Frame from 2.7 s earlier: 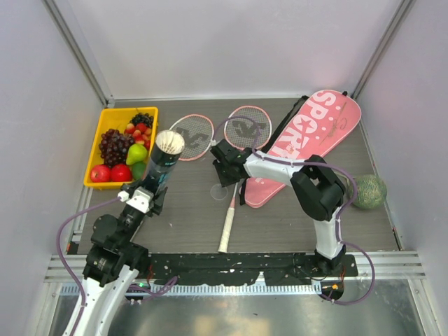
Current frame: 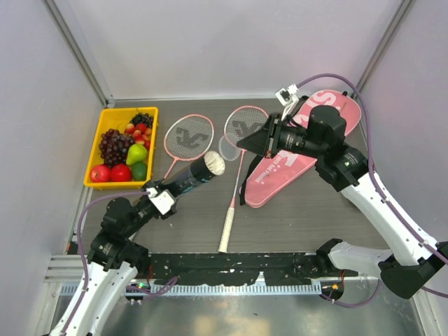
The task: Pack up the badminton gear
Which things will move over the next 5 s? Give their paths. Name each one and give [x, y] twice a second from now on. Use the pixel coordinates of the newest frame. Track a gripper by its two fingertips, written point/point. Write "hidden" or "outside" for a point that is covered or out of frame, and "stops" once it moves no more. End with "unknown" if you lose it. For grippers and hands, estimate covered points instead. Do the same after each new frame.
clear round tube lid: [230, 147] [220, 164] [221, 166] [222, 165] [222, 163] [223, 161] [227, 162] [232, 162] [231, 162] [225, 163] [225, 163]
robot's right gripper: [238, 144]/[238, 143] [224, 163]/[224, 163] [228, 164]/[229, 164] [227, 161]/[227, 161] [228, 158]/[228, 158] [228, 158]/[228, 158] [230, 159]/[232, 159] [231, 156]/[236, 153] [229, 157]/[234, 154] [218, 158]/[221, 156] [222, 158]/[226, 156]

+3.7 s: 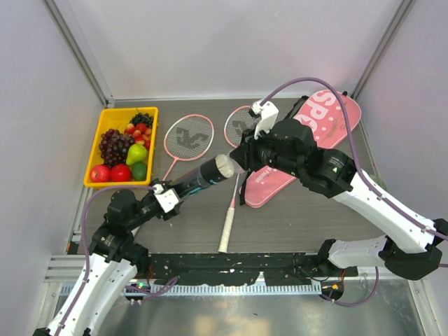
clear round tube lid: [235, 162] [228, 162] [223, 163] [226, 163] [228, 164] [230, 164] [233, 163] [232, 162] [229, 161] [227, 161] [224, 161]
robot's right gripper: [231, 155]/[236, 152] [225, 157]/[229, 155] [219, 160]/[222, 158] [223, 159]/[228, 156] [222, 160]/[228, 156] [224, 162]/[230, 158] [227, 163]/[231, 160] [230, 163]/[231, 163] [226, 162]/[226, 162] [218, 160]/[218, 159] [216, 162]/[217, 162]

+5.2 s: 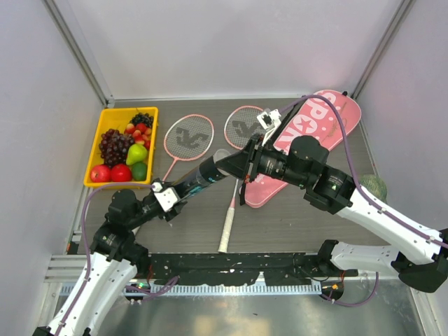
dark shuttlecock tube: [197, 179] [197, 184] [197, 189] [197, 189] [197, 188] [196, 185] [194, 181] [193, 183] [196, 187] stops
clear round tube lid: [223, 162] [223, 171] [223, 180] [224, 181] [225, 180] [223, 173] [220, 161] [219, 163] [220, 171] [221, 175] [221, 176]
robot's left gripper: [177, 184]/[187, 201] [176, 186]/[186, 203] [178, 184]/[188, 201] [178, 183]/[188, 200] [178, 181]/[188, 199] [179, 182]/[189, 199] [179, 184]/[190, 201] [181, 189]/[191, 206] [184, 188]/[192, 206] [186, 188]/[194, 206] [189, 190]/[196, 210]
robot's right gripper: [216, 164]/[217, 163] [213, 172]/[213, 172] [213, 178]/[215, 176] [215, 176]/[217, 174] [223, 173]/[225, 172] [221, 172]/[222, 171] [217, 165]/[218, 164] [210, 162]/[211, 161] [219, 149]/[223, 147] [235, 165]/[240, 157] [252, 185]/[254, 164]

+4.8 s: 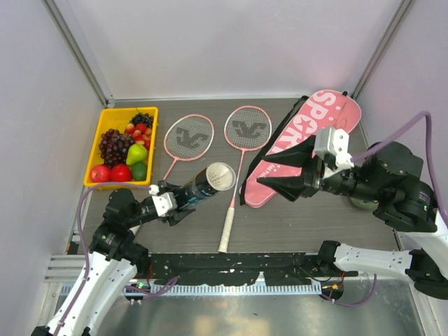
clear round tube lid: [221, 176] [221, 176] [222, 175] [223, 174] [222, 173] [222, 172] [224, 171] [226, 171] [228, 171] [226, 175] [217, 189]
robot's right gripper: [254, 177]/[259, 157] [235, 193]/[234, 173] [227, 191]/[227, 178] [222, 188]/[221, 182] [212, 191]/[213, 182] [218, 191]/[218, 178] [241, 162]/[247, 151] [224, 159]/[232, 152] [231, 160]/[231, 159] [238, 162]/[239, 162] [221, 177]/[222, 176]

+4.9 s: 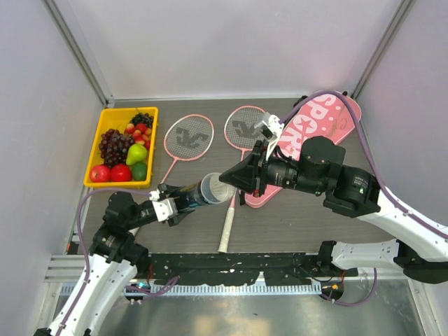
dark shuttlecock tube: [197, 196] [199, 196] [198, 196] [197, 197] [197, 197] [198, 197] [199, 194] [199, 191] [198, 189] stops
clear round tube lid: [216, 188] [223, 190] [222, 190] [222, 190] [221, 191] [221, 190] [223, 185] [222, 179] [222, 174] [222, 170] [223, 167]
robot's right gripper: [221, 176]/[221, 176] [229, 179]/[229, 178] [231, 178]/[232, 178] [227, 178]/[228, 177] [228, 179]/[230, 176] [224, 181]/[227, 177] [229, 175]/[234, 169] [232, 169]/[236, 164] [221, 174]/[226, 167] [221, 172]/[227, 165] [225, 168]/[231, 162]

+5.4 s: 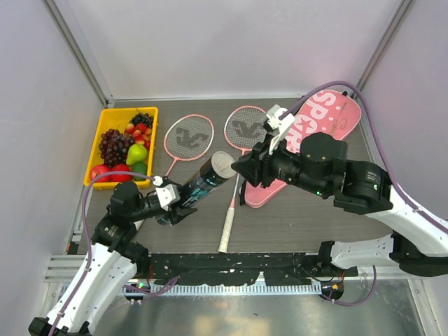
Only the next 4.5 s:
dark shuttlecock tube: [198, 186] [198, 186] [198, 187] [198, 186] [198, 186] [197, 183] [195, 179] [187, 167] [179, 174] [184, 175]
clear round tube lid: [224, 165] [224, 165] [222, 165] [223, 164] [225, 162] [240, 183] [261, 214] [283, 232] stops
robot's left gripper: [190, 190]/[197, 208] [190, 189]/[197, 208] [190, 189]/[197, 208] [190, 190]/[197, 208] [190, 190]/[197, 208] [191, 189]/[197, 208] [191, 186]/[198, 205] [187, 173]/[199, 188] [174, 170]/[188, 185] [182, 178]/[194, 194]
robot's right gripper: [232, 165]/[239, 159] [227, 170]/[235, 159] [215, 173]/[224, 160] [215, 170]/[220, 164] [215, 169]/[218, 166] [216, 172]/[222, 166] [241, 158]/[248, 150] [253, 174]/[261, 168] [261, 199]/[276, 193] [262, 154]/[262, 153]

